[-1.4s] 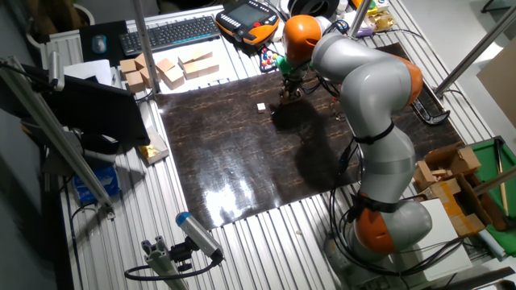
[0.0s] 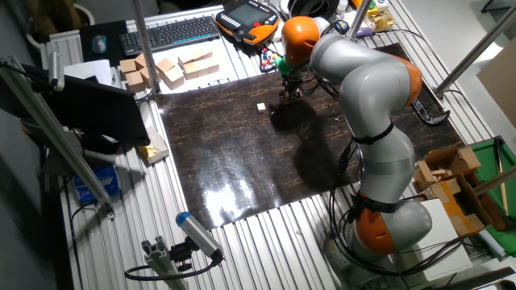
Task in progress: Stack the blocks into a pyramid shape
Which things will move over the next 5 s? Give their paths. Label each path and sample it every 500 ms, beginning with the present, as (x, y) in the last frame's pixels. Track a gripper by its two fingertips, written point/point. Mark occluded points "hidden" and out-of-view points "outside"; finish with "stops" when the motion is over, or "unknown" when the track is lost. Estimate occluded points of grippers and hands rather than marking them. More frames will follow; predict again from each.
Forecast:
small pale wooden cube: (261, 107) (261, 107) (261, 107) (261, 107) (261, 107) (261, 107) (261, 107) (261, 107) (261, 107) (264, 105) (274, 97)
gripper: (285, 92)/(288, 98) (285, 91)/(288, 99) (285, 91)/(289, 99) (284, 87)/(289, 99) (278, 88)/(282, 101) (267, 95)/(270, 109) (263, 98)/(265, 112) (261, 100)/(263, 114) (260, 103)/(262, 113) (263, 102)/(264, 109) (274, 93)/(276, 99)

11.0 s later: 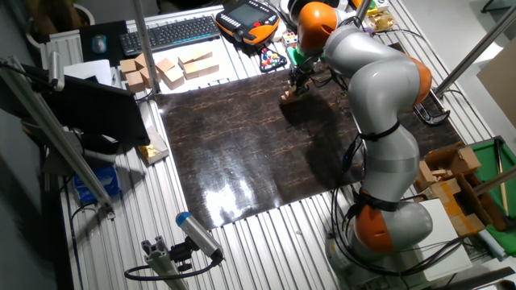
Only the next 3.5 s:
gripper: (291, 87)/(294, 93) (290, 86)/(294, 94) (290, 85)/(295, 95) (291, 84)/(297, 94) (295, 89)/(298, 93) (300, 94)/(300, 94) (301, 97)/(301, 97) (300, 98)/(300, 98)

